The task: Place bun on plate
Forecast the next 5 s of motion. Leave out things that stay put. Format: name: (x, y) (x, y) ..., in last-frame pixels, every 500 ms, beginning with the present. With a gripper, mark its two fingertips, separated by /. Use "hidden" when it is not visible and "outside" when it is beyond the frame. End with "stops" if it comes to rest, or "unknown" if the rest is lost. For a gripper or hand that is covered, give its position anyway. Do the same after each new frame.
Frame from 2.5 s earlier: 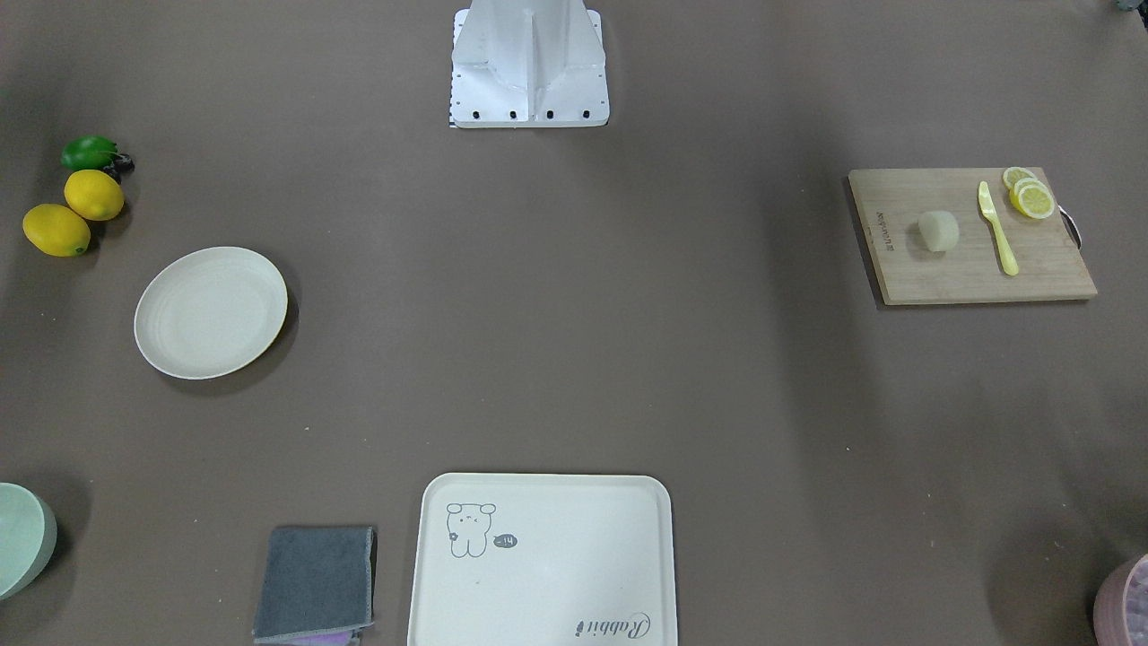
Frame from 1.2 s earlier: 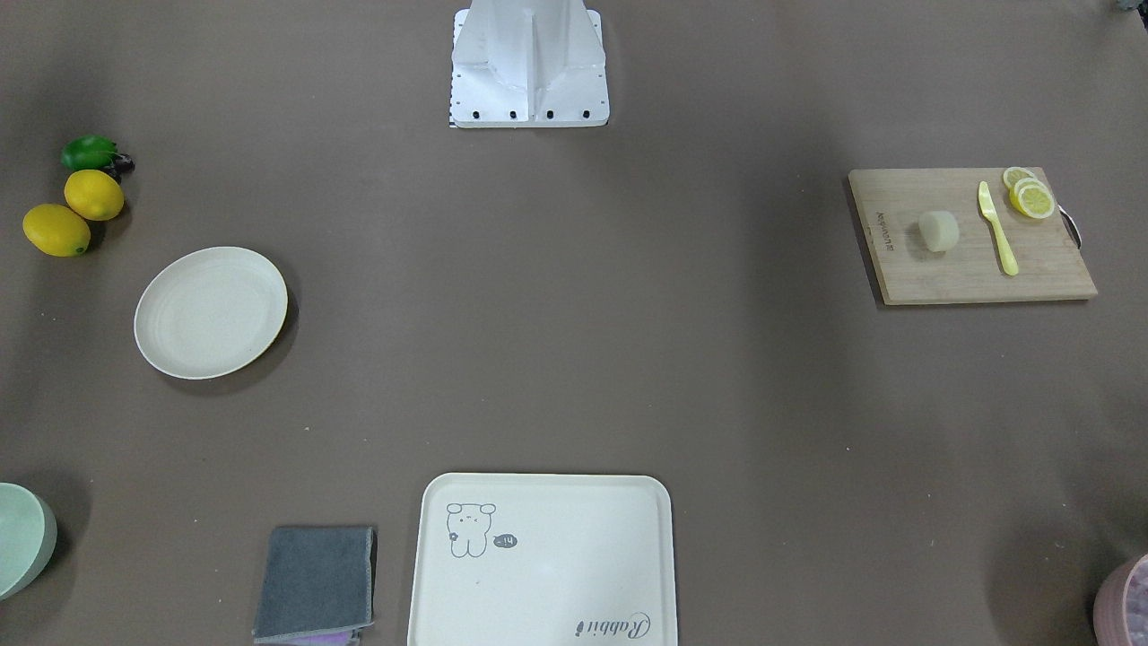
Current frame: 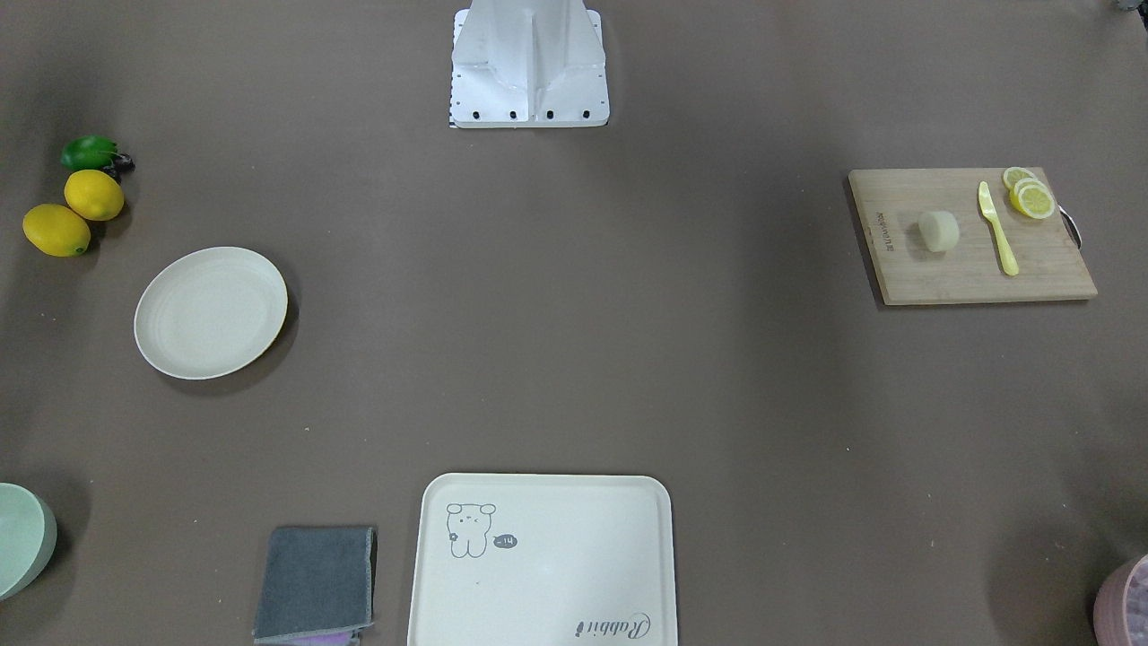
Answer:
round white plate: (212, 312) (212, 312) (212, 312) (215, 313) (227, 316) (274, 313) (390, 301) (506, 289) (559, 284) (570, 284) (576, 284)
robot's left gripper: outside outside/(1144, 272) outside/(1140, 271) outside/(1140, 271) outside/(1131, 274) outside/(1120, 276) outside/(1112, 273) outside/(1109, 273) outside/(1099, 269) outside/(1087, 267) (1055, 270)/(994, 254)
robot's right gripper: outside outside (126, 313)/(65, 315) (172, 325)/(125, 329) (156, 320)/(150, 320) (195, 317)/(191, 317) (315, 327)/(312, 327) (462, 291)/(459, 291) (513, 261)/(509, 262) (514, 265)/(468, 266) (377, 308)/(310, 303)

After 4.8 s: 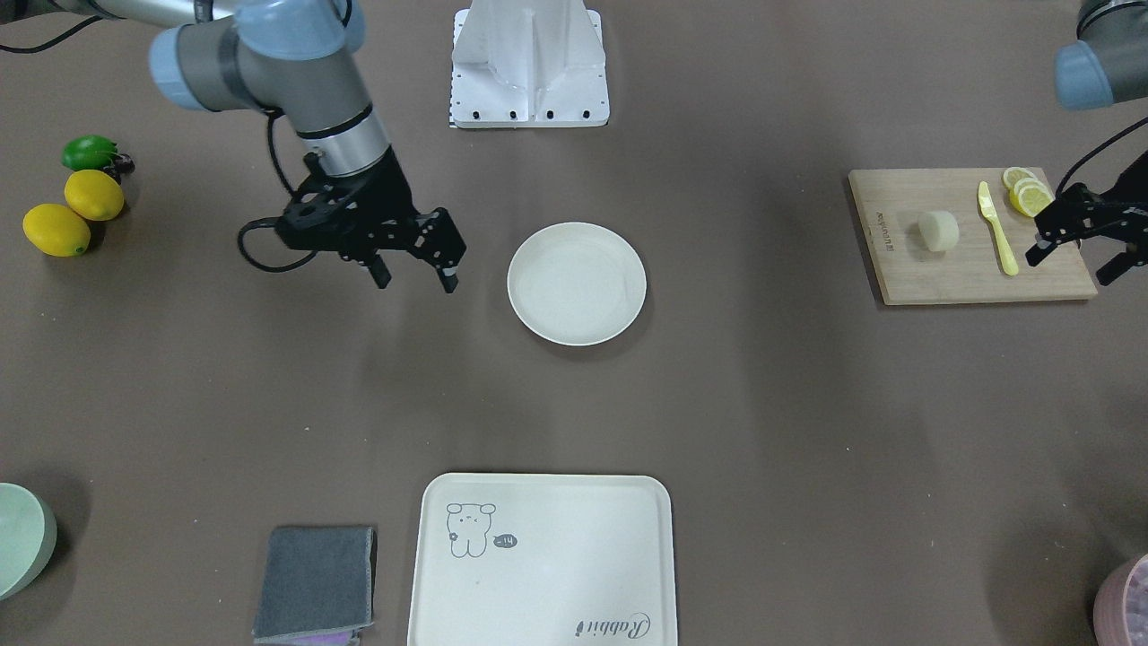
pale steamed bun: (938, 230) (938, 230) (938, 230) (937, 230) (920, 232) (831, 246) (742, 260) (674, 264) (606, 267) (571, 270) (568, 270)
robot's left gripper: (1098, 281)/(1032, 263) (1014, 251)/(958, 239) (985, 243)/(932, 234) (962, 244)/(923, 236) (935, 241)/(914, 237) (871, 247)/(858, 242) (743, 272)/(730, 268) (608, 277)/(594, 274) (578, 272)/(564, 268) (592, 273)/(550, 263) (648, 272)/(591, 258)
robot's right gripper: (454, 285)/(392, 282) (216, 327)/(140, 326) (18, 312)/outside outside outside outside outside outside outside stops

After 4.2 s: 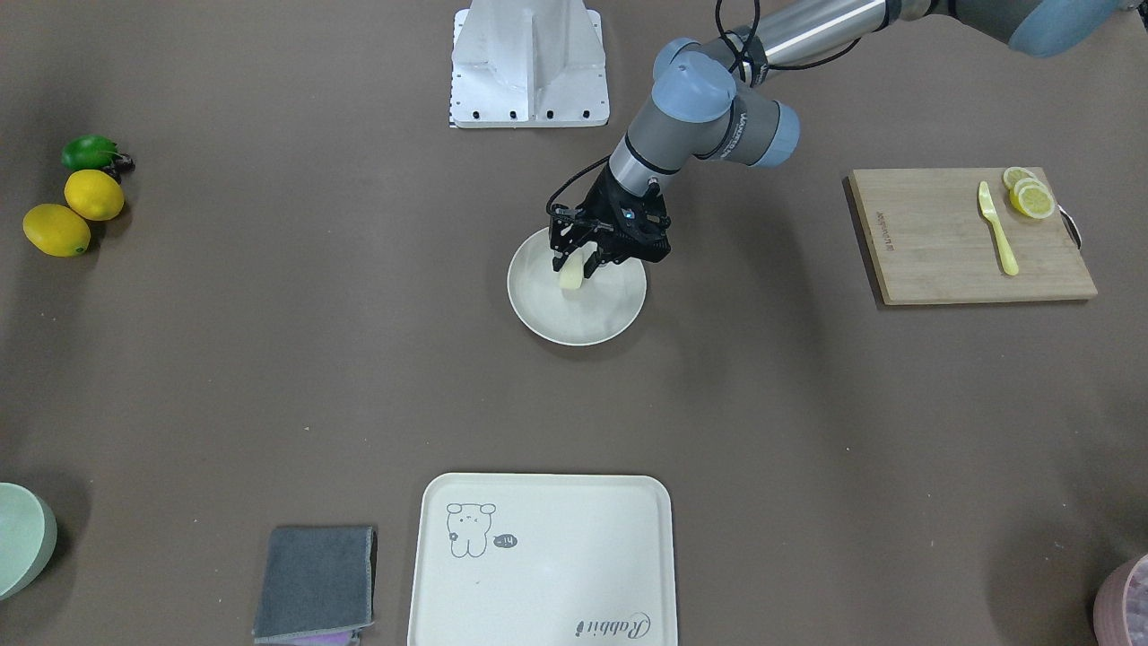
robot's left gripper: (581, 274)/(561, 269) (604, 268)/(549, 253) (733, 272)/(674, 255) (979, 283)/(912, 260) outside/(1141, 234) outside outside outside stops

